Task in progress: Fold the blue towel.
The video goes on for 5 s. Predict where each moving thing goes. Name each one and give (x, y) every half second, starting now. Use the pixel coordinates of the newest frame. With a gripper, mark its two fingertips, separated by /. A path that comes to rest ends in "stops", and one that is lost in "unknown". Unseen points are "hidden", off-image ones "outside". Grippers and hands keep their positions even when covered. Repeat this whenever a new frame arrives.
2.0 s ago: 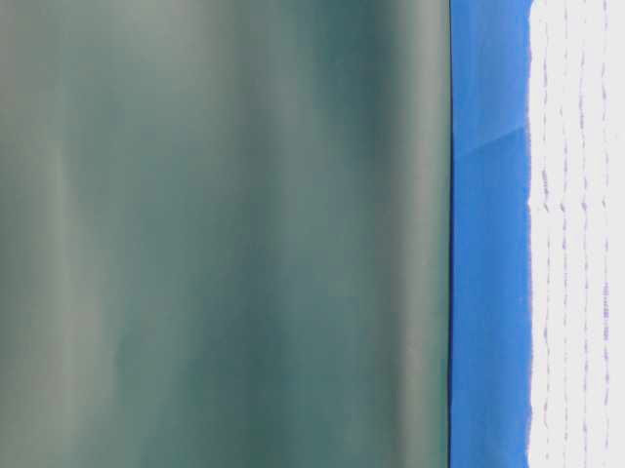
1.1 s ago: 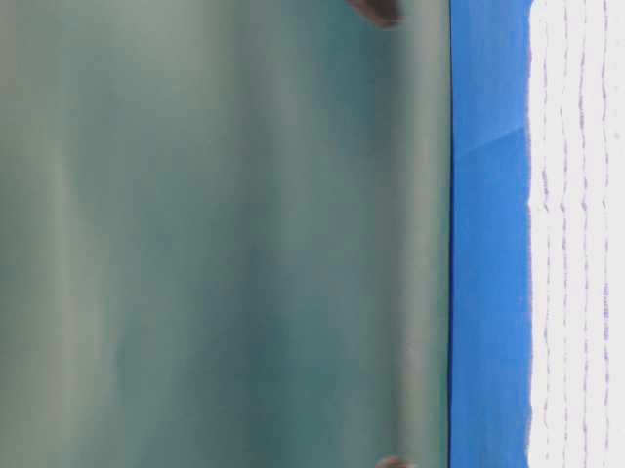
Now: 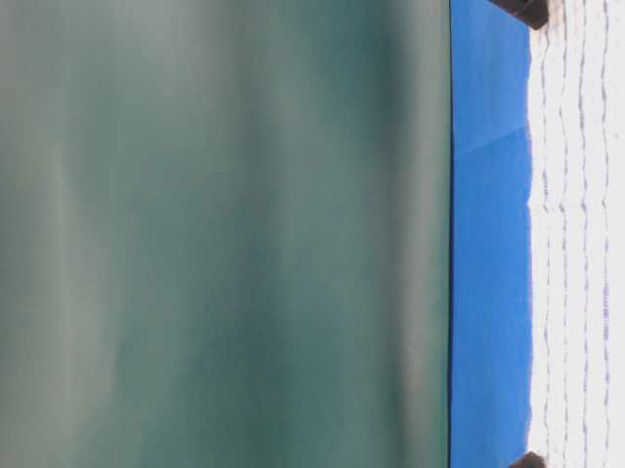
blue-striped white towel: (580, 234) (578, 232) (566, 234) (555, 236) (584, 258) (600, 240) (616, 222) (622, 214) stops
left gripper: (533, 454)/(541, 460) (533, 454)/(541, 460) (499, 458)/(507, 463) (464, 462)/(473, 465) outside outside outside outside outside outside outside
right gripper: (537, 26)/(545, 20) (529, 25)/(537, 20) (508, 14)/(515, 10) (487, 2)/(493, 0) outside outside outside outside outside outside outside

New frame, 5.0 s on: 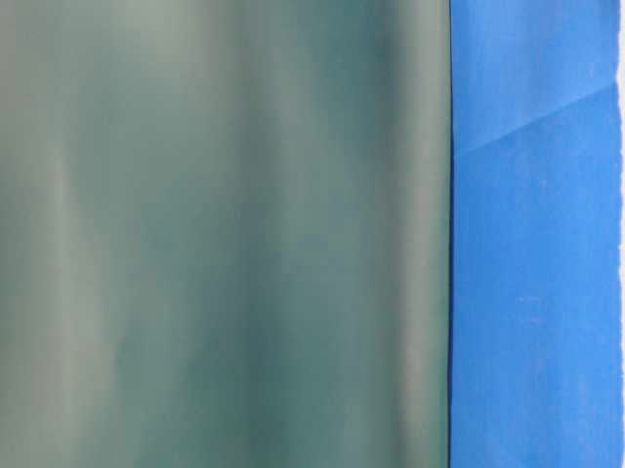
blue-striped white towel: (622, 214) (620, 200) (586, 234) (558, 246) (532, 237) (508, 205) (510, 83) (524, 66) (536, 117) (549, 167) (557, 208)
left gripper: outside outside outside outside outside (416, 243)/(428, 251) (429, 27)/(443, 35) (438, 8)/(452, 8) (492, 59)/(506, 62) (546, 110)/(560, 115) (589, 154)/(604, 161)
right gripper: outside outside outside outside outside (343, 108)/(352, 102) (332, 141)/(340, 136) (344, 129)/(352, 124) (369, 176)/(376, 171) (393, 223)/(400, 217) (413, 259)/(421, 252)

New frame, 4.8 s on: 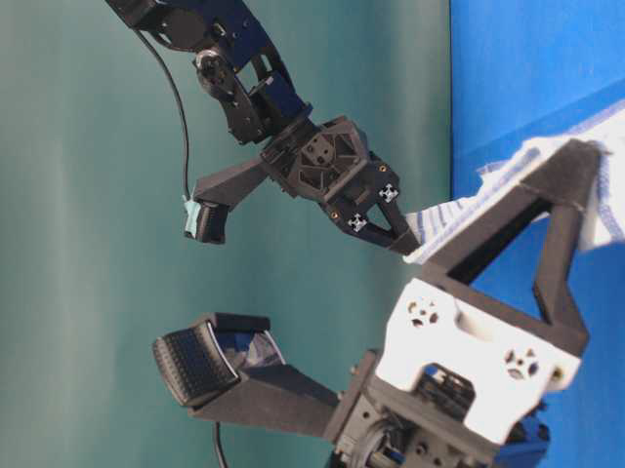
blue-striped white towel: (557, 200) (557, 224) (559, 230) (561, 235) (561, 235) (561, 235) (559, 235) (557, 236) (555, 236) (549, 235) (539, 234)
left gripper: (581, 143)/(596, 150) (603, 173)/(620, 180) (510, 285)/(529, 295) (422, 366)/(442, 377) (391, 348)/(405, 357) (400, 335)/(411, 341) (424, 321)/(433, 326) (450, 310)/(457, 315) (475, 300)/(482, 305) (465, 298)/(471, 303) (432, 300)/(439, 305)
right gripper: (408, 254)/(416, 248) (422, 268)/(431, 261) (403, 230)/(412, 224) (383, 183)/(392, 178) (374, 136)/(384, 130) (397, 160)/(406, 153) (426, 182)/(434, 176) (452, 184)/(459, 178) (477, 186)/(484, 180) (473, 184)/(480, 178) (448, 177)/(455, 171)

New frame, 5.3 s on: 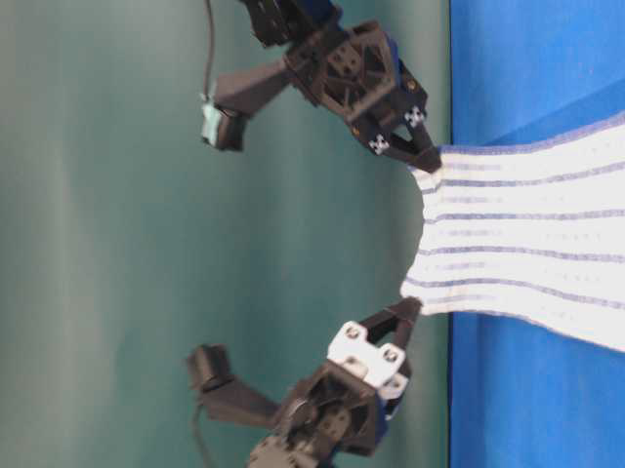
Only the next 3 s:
blue-striped white towel: (531, 234) (527, 230) (568, 228) (590, 232) stops
left gripper: (413, 299)/(420, 304) (418, 312)/(428, 319) (521, 338)/(533, 348) (600, 355)/(607, 368) (603, 364)/(623, 374) (492, 385)/(524, 412) outside
right gripper: (432, 172)/(439, 166) (452, 144)/(463, 137) (528, 135)/(541, 125) (585, 134)/(600, 123) (583, 128)/(616, 129) (477, 109)/(516, 112) outside

